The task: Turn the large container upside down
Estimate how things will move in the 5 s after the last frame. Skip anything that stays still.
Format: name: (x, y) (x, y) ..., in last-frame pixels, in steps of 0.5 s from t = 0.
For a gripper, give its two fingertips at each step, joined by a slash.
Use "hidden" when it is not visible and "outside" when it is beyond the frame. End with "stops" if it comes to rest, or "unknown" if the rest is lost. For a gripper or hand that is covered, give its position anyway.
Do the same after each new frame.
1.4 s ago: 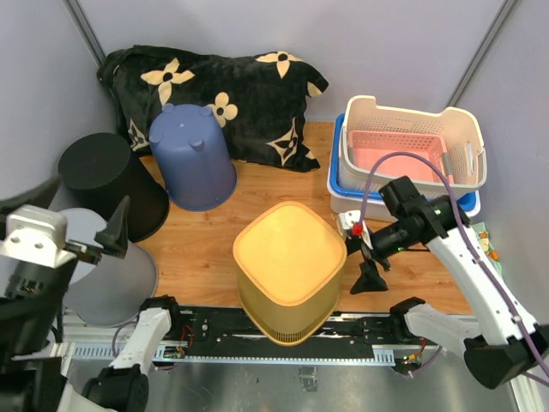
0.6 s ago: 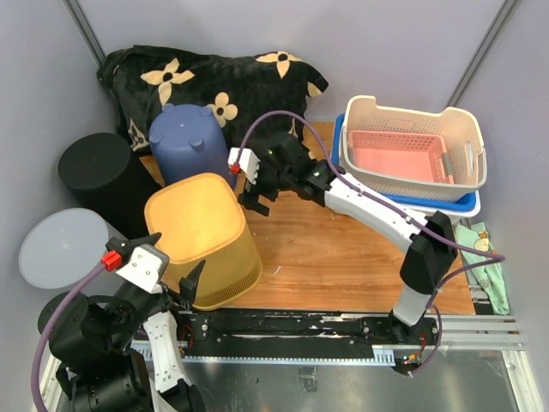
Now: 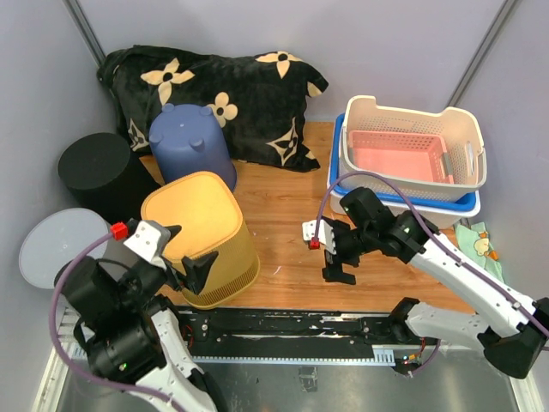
yellow plastic bin: (201, 239) (193, 238) (186, 236) (181, 233) (182, 229) stops
cream laundry basket: (412, 152) (412, 152) (412, 152) (412, 152) (412, 152) (412, 152) (412, 152) (411, 152) (407, 152) (401, 153) (400, 154)
robot's left gripper: (182, 227)/(217, 249) (181, 228)/(218, 248) (100, 210)/(146, 206) (52, 232)/(103, 216) (70, 225)/(118, 213) (72, 183)/(121, 180) (109, 102)/(146, 109) (184, 142)/(210, 157) (161, 147)/(192, 162) stops
robot's right gripper: (325, 279)/(321, 244) (266, 251)/(267, 218) (236, 256)/(237, 223) (217, 249)/(224, 215) (230, 241)/(231, 205) (329, 213)/(334, 175) (361, 194)/(382, 160) (378, 144)/(407, 129) (335, 173)/(353, 158) (337, 188)/(354, 172) (346, 179)/(347, 179)

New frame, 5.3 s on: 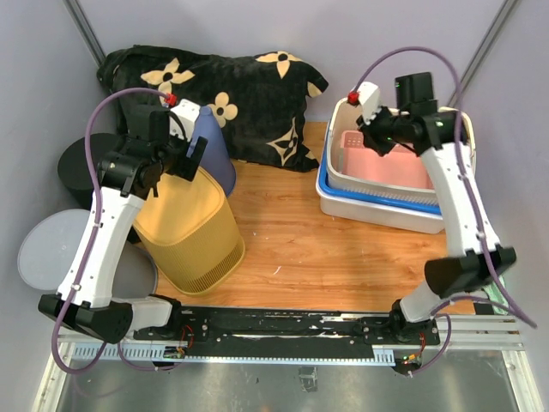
pink perforated basket: (390, 164) (392, 164) (393, 164) (381, 160) (366, 156) (359, 145) (363, 123) (356, 148) (357, 148) (355, 148) (350, 130)
cream laundry basket: (401, 154) (400, 154) (399, 154) (386, 152) (372, 149) (360, 144) (362, 134) (358, 148) stops
blue plastic tub: (393, 169) (393, 169) (393, 169) (379, 167) (365, 165) (353, 161) stops
white plastic tub: (392, 180) (392, 180) (392, 180) (378, 178) (363, 175) (352, 172) (347, 173) stops
robot's left gripper: (162, 150)/(194, 164) (168, 147)/(199, 160) (175, 125)/(208, 140) (231, 109)/(257, 124) (209, 113)/(238, 130) (212, 127)/(240, 143) (214, 133)/(241, 149) (225, 141)/(248, 159) (227, 147)/(250, 165) (227, 147)/(249, 166) (205, 160)/(230, 180)
robot's right gripper: (364, 145)/(365, 144) (351, 176)/(359, 168) (335, 181)/(348, 168) (325, 206)/(336, 190) (329, 219)/(332, 216) (349, 197)/(351, 195) (359, 185)/(361, 182) (350, 209)/(351, 206) (347, 199)/(349, 197) (345, 188)/(347, 186) (360, 152)/(362, 149)

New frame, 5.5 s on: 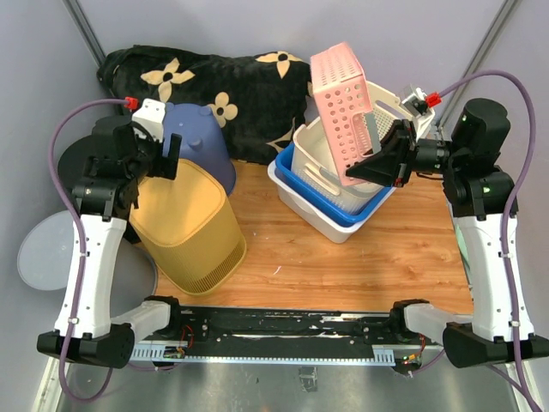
yellow plastic bin: (185, 227) (185, 227) (185, 227) (185, 227) (185, 227) (185, 227) (185, 227) (208, 229) (232, 232) stops
pink perforated basket: (345, 112) (312, 146) (300, 214) (326, 276) (336, 258) (314, 282) (287, 313) (285, 320) stops
robot's left gripper: (138, 148)/(173, 157) (127, 150)/(162, 155) (113, 158)/(149, 161) (118, 157)/(153, 160) (128, 156)/(162, 161) (141, 145)/(174, 154) (170, 151)/(198, 167) (209, 149)/(234, 168) (209, 129)/(234, 150) (191, 114)/(221, 138) (256, 141)/(272, 171)
robot's right gripper: (347, 171)/(347, 168) (340, 183)/(338, 181) (332, 259)/(330, 259) (336, 292)/(336, 292) (344, 275)/(343, 276) (345, 270)/(340, 273) (345, 242)/(342, 231) (430, 163)/(462, 145) (428, 194)/(454, 192) (364, 235)/(376, 214) (338, 262)/(340, 237)

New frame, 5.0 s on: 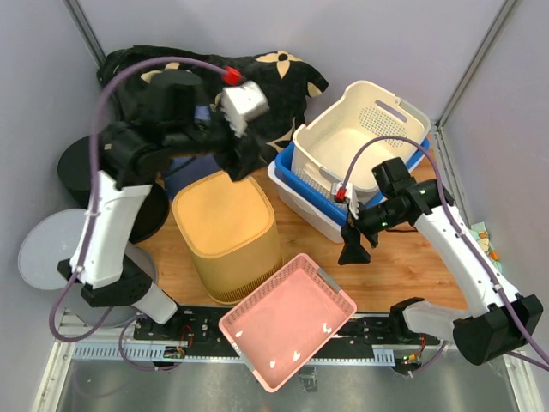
yellow plastic bin: (228, 234) (228, 234) (192, 238) (182, 230) (184, 226) stops
cream laundry basket: (360, 147) (360, 147) (360, 147) (360, 147) (360, 147) (373, 141) (396, 130) (408, 125) stops
blue plastic tub: (351, 164) (351, 164) (351, 164) (351, 164) (351, 164) (363, 157) (383, 146) (395, 139) stops
white plastic tub: (346, 176) (346, 176) (346, 176) (346, 176) (346, 176) (357, 170) (377, 160) (388, 154) stops
robot's left gripper: (249, 134)/(266, 164) (248, 154)/(263, 187) (168, 150)/(195, 176) (159, 183)/(189, 210) (163, 190)/(191, 213) (163, 193)/(191, 215) (165, 198)/(193, 220) (157, 185)/(184, 199) (260, 156)/(278, 185) (276, 253)/(278, 285) (277, 264)/(279, 297)
robot's right gripper: (339, 262)/(341, 238) (300, 248)/(299, 222) (250, 264)/(245, 236) (232, 222)/(234, 193) (273, 226)/(274, 194) (283, 239)/(284, 211) (335, 217)/(345, 193) (372, 227)/(385, 203) (382, 258)/(395, 230) (380, 264)/(395, 237) (372, 253)/(390, 229)

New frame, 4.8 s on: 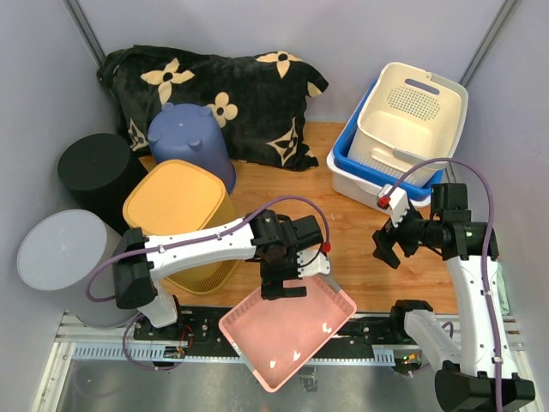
pink perforated basket: (287, 321) (294, 311) (300, 300) (307, 290) (330, 248) (337, 246) (333, 255) (324, 259) (333, 240) (341, 236) (343, 262)
robot's left gripper: (273, 267)/(273, 300) (269, 269)/(271, 300) (277, 266)/(277, 267) (313, 254)/(313, 255) (332, 219)/(332, 219) (337, 231)/(337, 231) (345, 248)/(345, 248) (337, 239)/(347, 248) (319, 223)/(335, 239) (320, 201)/(335, 221) (308, 171)/(325, 195)
robot's right gripper: (374, 254)/(392, 230) (370, 253)/(387, 229) (367, 252)/(385, 228) (370, 250)/(388, 225) (402, 237)/(425, 209) (389, 246)/(408, 216) (370, 237)/(388, 210) (365, 237)/(381, 210) (362, 238)/(377, 211) (360, 238)/(375, 213) (351, 250)/(362, 226)

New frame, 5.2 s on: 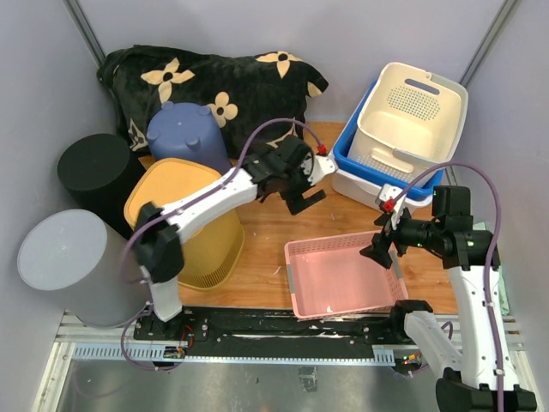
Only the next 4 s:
pink perforated basket: (345, 275) (345, 275) (345, 275) (345, 275) (345, 275) (348, 271) (350, 268) (348, 254) (344, 237)
robot's left gripper: (293, 179)/(306, 206) (266, 206)/(262, 242) (259, 246)/(247, 268) (283, 276)/(265, 284) (297, 284)/(281, 290) (301, 281)/(288, 286) (297, 278)/(295, 278) (311, 281)/(310, 283) (294, 243)/(294, 245)
robot's right gripper: (360, 251)/(374, 224) (382, 244)/(399, 217) (383, 244)/(402, 219) (380, 249)/(399, 224) (379, 258)/(397, 231) (377, 263)/(395, 235) (377, 266)/(395, 237) (387, 254)/(405, 226) (393, 239)/(409, 213)

